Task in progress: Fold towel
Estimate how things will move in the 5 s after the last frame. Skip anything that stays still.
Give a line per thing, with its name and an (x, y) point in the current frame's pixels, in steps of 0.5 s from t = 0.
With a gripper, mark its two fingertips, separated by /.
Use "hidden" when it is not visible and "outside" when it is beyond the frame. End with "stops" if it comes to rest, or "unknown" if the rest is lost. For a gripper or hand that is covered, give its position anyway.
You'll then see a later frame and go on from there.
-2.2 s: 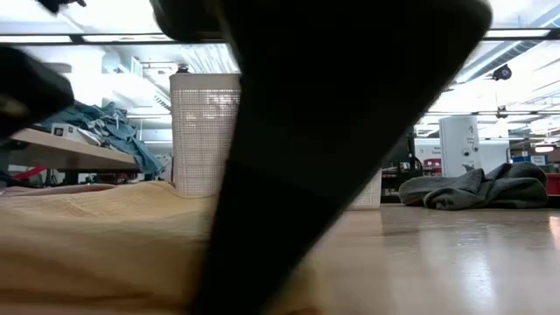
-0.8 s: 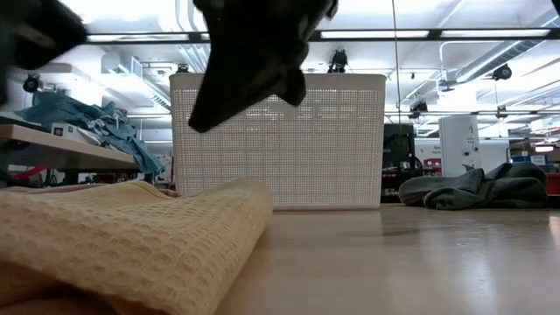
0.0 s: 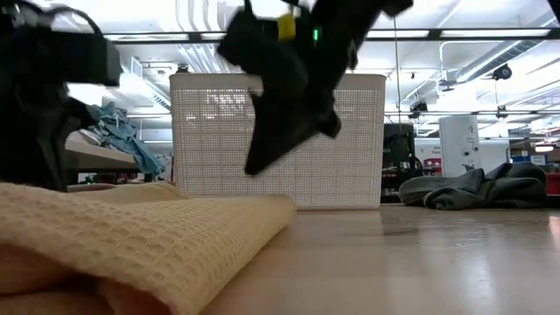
yellow waffle towel: (128, 248) (128, 248) (128, 248) (126, 246) (123, 244) (172, 225) (233, 202) (302, 197) (277, 148) (267, 97) (255, 71)
pink folded towel: (83, 203) (83, 203) (83, 203) (83, 203) (83, 203) hidden hidden (83, 203) (83, 203) (92, 206) (103, 210)
left gripper: (51, 208)/(66, 201) (51, 208)/(67, 201) (51, 208)/(67, 201) (48, 209)/(64, 202) (44, 210)/(60, 203) (61, 142)/(74, 135) (82, 57)/(93, 51) (105, 123)/(114, 117) (107, 169)/(115, 165) (111, 203)/(121, 198) outside
right gripper: (247, 171)/(254, 175) (268, 180)/(287, 199) (288, 188)/(320, 222) (235, 184)/(278, 228) (148, 184)/(196, 220) (179, 149)/(214, 175) (238, 105)/(258, 120) (289, 111)/(305, 118) (278, 63)/(290, 73) (271, 23)/(281, 33) outside

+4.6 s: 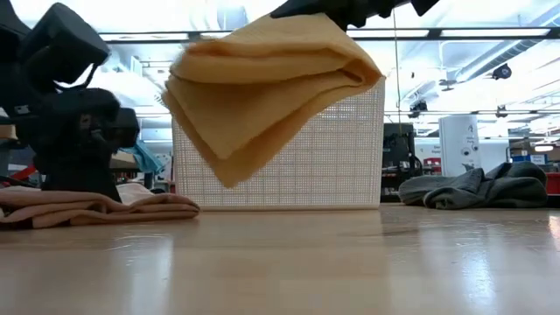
yellow waffle towel: (267, 88) (252, 67) (238, 47) (182, 57) (110, 102) (115, 177) (118, 188) (118, 192) (118, 192) (114, 171) (116, 167)
pink folded towel: (95, 207) (105, 211) (116, 215) stops
left gripper: (112, 210)/(123, 205) outside outside outside outside outside (15, 102)/(25, 97) (13, 153)/(24, 147) (57, 149)/(44, 166) (101, 107)/(87, 127) (93, 121)/(82, 138)
right gripper: (270, 16)/(280, 26) outside outside outside (116, 45)/(126, 58) (120, 112)/(131, 125) (139, 124)/(149, 136) (136, 126)/(147, 137) (136, 126)/(147, 137) (131, 109)/(143, 123) (140, 113)/(151, 125)

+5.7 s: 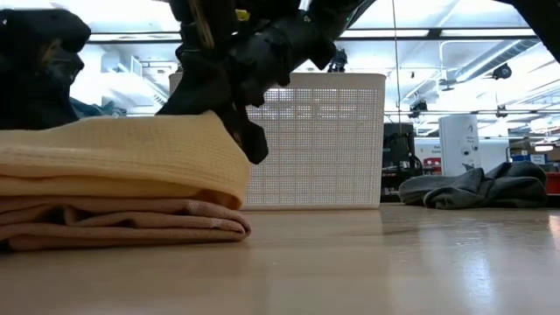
yellow waffle towel: (118, 161) (118, 130) (179, 118) (281, 118) (330, 144) (365, 176) (383, 200) (397, 203) (403, 199) (391, 209) (369, 208)
pink folded towel: (115, 218) (115, 218) (115, 218) (115, 218) (115, 218) (115, 218) (115, 218) (117, 219) (101, 216) (72, 210) (68, 208)
left gripper: (83, 140)/(74, 153) (55, 103)/(49, 116) (55, 84)/(53, 85) (73, 77)/(76, 60) (85, 67)/(88, 46) (94, 56)/(98, 34) (94, 98)/(100, 82) (118, 182)/(128, 175) (133, 213)/(144, 207) (89, 214)/(99, 209) (119, 223)/(129, 217)
right gripper: (152, 118)/(162, 129) (144, 66)/(154, 78) (194, 39)/(205, 50) (284, 28)/(295, 36) (319, 62)/(331, 68) (340, 106)/(353, 112) (393, 151)/(405, 155) (416, 169)/(430, 173) (412, 158)/(425, 164) (429, 178)/(442, 183) (420, 175)/(433, 180)

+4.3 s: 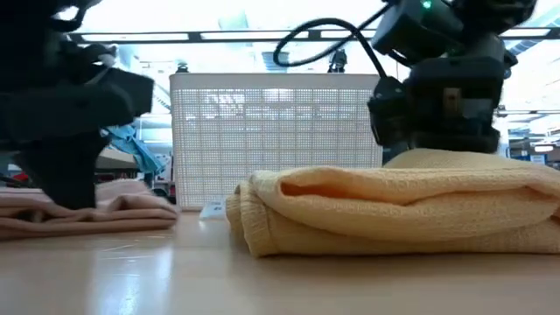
yellow waffle towel: (403, 209) (375, 208) (382, 193) (402, 177) (404, 194) (385, 131) (337, 201) (337, 201) (388, 203) (398, 209) (400, 203)
left gripper: (82, 214)/(93, 210) (99, 212)/(109, 207) (184, 222)/(186, 218) (240, 213)/(236, 207) (203, 231)/(214, 214) (236, 131)/(227, 149) (135, 233)/(127, 226) (116, 211)/(103, 208) (229, 240)/(213, 237) (232, 199)/(215, 194) (252, 182)/(238, 182)
right gripper: (433, 179)/(446, 184) (422, 176)/(435, 181) (415, 156)/(428, 161) (418, 141)/(431, 146) (446, 175)/(459, 179) outside (433, 179)/(446, 182) (365, 107)/(391, 116) (417, 159)/(430, 166) (415, 152)/(428, 158) (388, 167)/(400, 171)

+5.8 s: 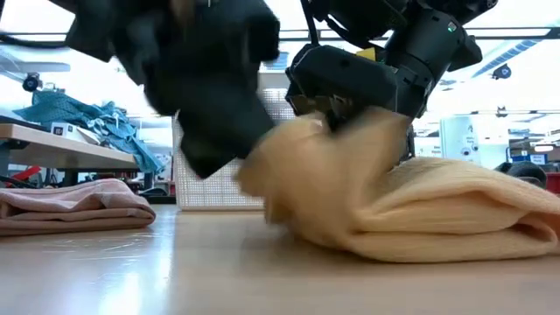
yellow waffle towel: (403, 194) (382, 214) (383, 215) (385, 215) (385, 215) (382, 215) (376, 213) (369, 212) (289, 143) (207, 67) (122, 39)
left gripper: (284, 153)/(276, 162) (206, 157)/(187, 167) (195, 170)/(200, 173) (239, 101)/(241, 117) (254, 141)/(257, 122) (290, 183)/(293, 170) (264, 205)/(258, 200) (238, 227)/(223, 229) (203, 129)/(192, 136) (188, 61)/(179, 70) outside
right gripper: (346, 192)/(357, 192) (343, 197)/(355, 195) (315, 192)/(327, 192) (302, 161)/(313, 163) (377, 146)/(387, 147) (410, 168)/(425, 173) (367, 148)/(388, 163) (324, 127)/(350, 153) (292, 67)/(304, 77) (218, 4)/(229, 12) (124, 0)/(132, 6)

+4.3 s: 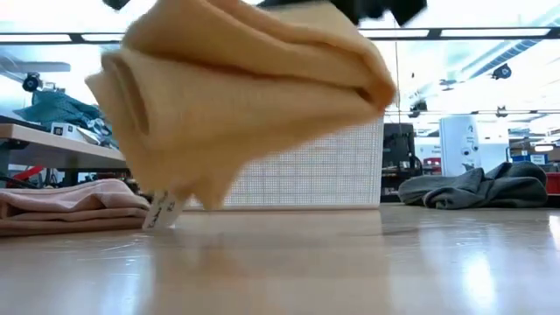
yellow waffle towel: (241, 92) (157, 31) (70, 53) (61, 127) (70, 145) (65, 115) (68, 119) (79, 150) (87, 175) stops
white mesh basket: (277, 142) (277, 142) (270, 140) (270, 136) (296, 126) stops
left gripper: (188, 61)/(179, 70) outside outside outside outside outside outside outside outside outside (31, 153)/(17, 159)
right gripper: (258, 7)/(271, 18) (157, 0)/(166, 3) (74, 0)/(80, 10) (57, 61)/(66, 73) (67, 87)/(78, 112) (65, 31)/(74, 68) (88, 12)/(99, 54) (125, 16)/(140, 63) (176, 22)/(192, 61) (257, 25)/(263, 27) (278, 17)/(284, 20)

